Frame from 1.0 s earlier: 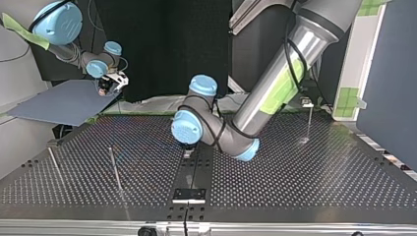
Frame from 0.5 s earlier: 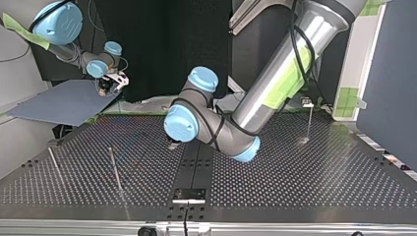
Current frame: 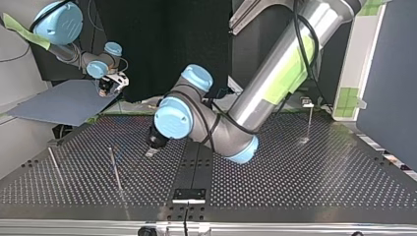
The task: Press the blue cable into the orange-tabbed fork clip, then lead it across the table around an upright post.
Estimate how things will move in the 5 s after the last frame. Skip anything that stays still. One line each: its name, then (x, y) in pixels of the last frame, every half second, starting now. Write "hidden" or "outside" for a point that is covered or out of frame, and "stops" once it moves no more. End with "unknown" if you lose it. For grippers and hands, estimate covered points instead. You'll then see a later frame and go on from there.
robot's left gripper: (150, 149) (137, 158) (142, 156) (146, 154) (155, 164) (160, 166) (171, 165) (183, 151) (193, 138) (203, 124) (212, 106)

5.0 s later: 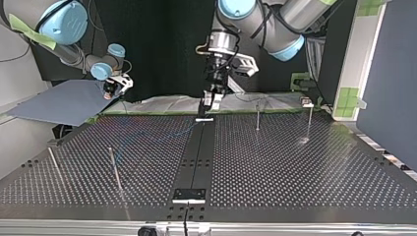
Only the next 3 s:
robot's left gripper: (212, 106) (221, 89) (229, 78) stops

